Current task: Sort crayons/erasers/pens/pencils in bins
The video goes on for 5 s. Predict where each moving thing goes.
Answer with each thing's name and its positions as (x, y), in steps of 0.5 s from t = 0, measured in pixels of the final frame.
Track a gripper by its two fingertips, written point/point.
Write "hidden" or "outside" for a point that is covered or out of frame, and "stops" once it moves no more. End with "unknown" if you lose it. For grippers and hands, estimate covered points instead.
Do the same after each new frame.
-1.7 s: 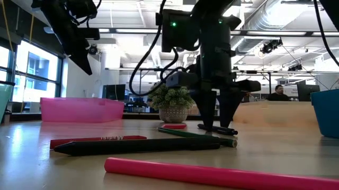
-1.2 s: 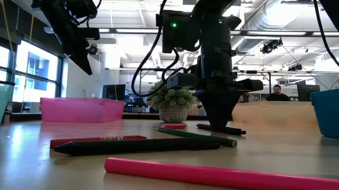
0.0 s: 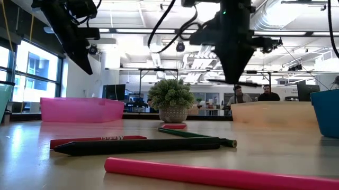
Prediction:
black pen: (235, 83) (247, 75) (260, 66) (265, 87) (268, 99) hidden hidden hidden hidden hidden hidden
robot's left gripper: (89, 71)/(90, 72) (90, 71)/(92, 72) (113, 44)/(114, 42) (133, 5)/outside (141, 16)/(142, 9) (135, 26)/(136, 11) (111, 14)/(110, 0) (105, 17)/(107, 3) (110, 45)/(114, 34) (111, 89)/(115, 85) (112, 105)/(118, 102)
robot's right gripper: (232, 85)/(233, 85) (244, 58)/(244, 58) (259, 67)/(260, 67) (262, 95)/(263, 95) (269, 103)/(270, 103) (268, 107)/(271, 107) (252, 91)/(259, 93) (246, 71)/(254, 73) stops

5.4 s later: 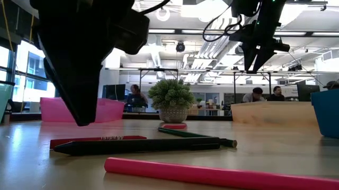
red crayon: (98, 141) (98, 140) (97, 140) (101, 138) (123, 129) (145, 120) (169, 105) (199, 65) (230, 25) (248, 1) hidden
robot's left gripper: (100, 129)/(105, 128) (97, 140)/(101, 142) (91, 151)/(91, 156) (91, 154)/(91, 155) (94, 151)/(94, 151) (118, 137)/(118, 137) (159, 117)/(159, 117) (207, 86)/(207, 86) (242, 27)/(242, 27) outside outside
robot's right gripper: (247, 71)/(254, 72) (247, 71)/(254, 72) (247, 71)/(254, 72) (248, 50)/(252, 52) (272, 46)/(275, 52) (278, 23)/(279, 33) outside/(283, 2) outside outside outside outside

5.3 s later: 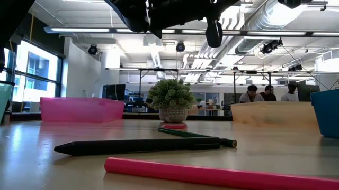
red crayon: hidden (266, 1) (313, 24) hidden hidden hidden hidden hidden hidden hidden hidden
robot's left gripper: outside (251, 2)/outside (242, 46)/(244, 37) (236, 58)/(237, 54) (234, 62)/(236, 57) (212, 92)/(217, 82) (208, 72)/(209, 65) (180, 73)/(177, 71) (183, 73)/(173, 74) (182, 98)/(173, 100) (179, 122)/(169, 125)
robot's right gripper: outside outside (299, 29)/(300, 30) outside outside outside outside outside outside (333, 54)/(338, 61) (333, 54)/(338, 61)

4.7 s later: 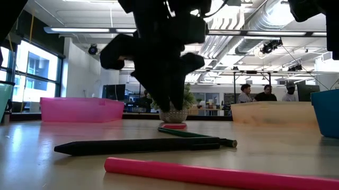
green pencil: (197, 137) (197, 137) (197, 136) (197, 135) (190, 134) (175, 113) (123, 125) (119, 131) (119, 131) (119, 131) (115, 132)
robot's left gripper: (181, 108)/(172, 110) (177, 130)/(167, 133) (173, 133)/(167, 134) (168, 135)/(168, 135) (165, 133)/(165, 133) (155, 107)/(155, 107) (118, 81)/(118, 81) (107, 87)/(105, 86) (113, 121)/(105, 121) (120, 128)/(113, 130) (114, 142)/(110, 144)
robot's right gripper: (333, 54)/(338, 61) (333, 54)/(338, 61) (333, 54)/(338, 61) (333, 54)/(338, 61) (333, 54)/(338, 61) (329, 50)/(333, 58) (286, 40)/(289, 50) (257, 44)/(260, 53) stops

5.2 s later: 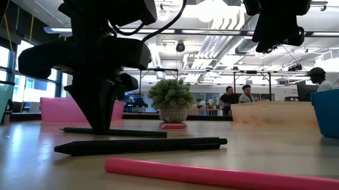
green pencil: (114, 132) (108, 112) (65, 57) (13, 46) hidden hidden hidden hidden hidden hidden hidden
robot's left gripper: (112, 143)/(111, 143) (118, 119)/(118, 119) (74, 68)/(74, 68) outside outside outside outside outside (31, 34)/(31, 27) (53, 41)/(55, 36) (49, 46)/(52, 41)
robot's right gripper: (254, 45)/(258, 53) (254, 45)/(258, 53) (251, 43)/(254, 52) (211, 29)/(214, 38) (194, 26)/(196, 34) (179, 36)/(182, 43) (172, 57)/(174, 61) (173, 85)/(172, 87) (177, 109)/(174, 109) (180, 130)/(176, 128) (179, 134)/(178, 133)

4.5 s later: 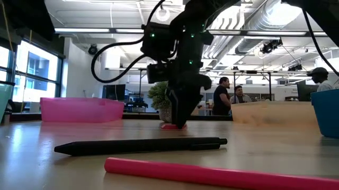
pink eraser: (174, 126) (173, 126) (173, 126) (174, 124) (171, 114) (155, 84) (138, 58) (125, 43) (125, 42) (125, 40) (116, 48)
robot's left gripper: (53, 41)/(55, 36) (49, 46)/(52, 41) (44, 48)/(47, 43) (40, 48)/(41, 42) (40, 48)/(40, 42) (40, 48)/(41, 42) (69, 44)/(73, 39) (102, 36)/(108, 29) (118, 42)/(123, 35) (121, 40)/(126, 33) (122, 38)/(125, 35)
robot's right gripper: (180, 130)/(176, 128) (179, 134)/(178, 133) (179, 133)/(178, 133) (179, 126)/(179, 126) (174, 112)/(173, 112) (163, 88)/(163, 89) (135, 51)/(136, 53) (128, 44)/(128, 45) (128, 43)/(129, 44) (127, 41)/(128, 42) (127, 40)/(128, 41)

